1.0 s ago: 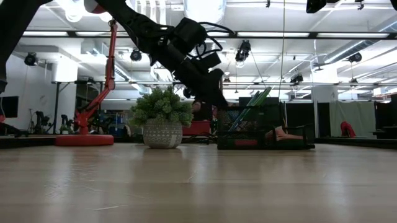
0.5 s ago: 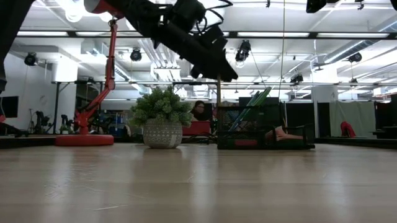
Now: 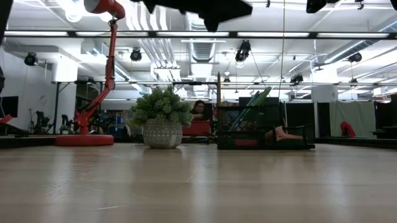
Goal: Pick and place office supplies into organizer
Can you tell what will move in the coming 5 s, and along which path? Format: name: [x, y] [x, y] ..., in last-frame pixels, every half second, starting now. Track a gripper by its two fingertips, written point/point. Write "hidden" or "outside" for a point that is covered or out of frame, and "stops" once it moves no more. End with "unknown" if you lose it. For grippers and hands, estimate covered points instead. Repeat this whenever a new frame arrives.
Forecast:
robot's left gripper: [241, 7]/[242, 5] [177, 31]/[177, 31] [117, 27]/[117, 27] [100, 48]/[100, 48] [97, 56]/[97, 56] [98, 56]/[98, 56] [98, 58]/[98, 58] stops
robot's right gripper: outside outside outside outside [289, 20]/[288, 22] [303, 38]/[303, 38] [312, 52]/[312, 52] [310, 61]/[310, 61] stops

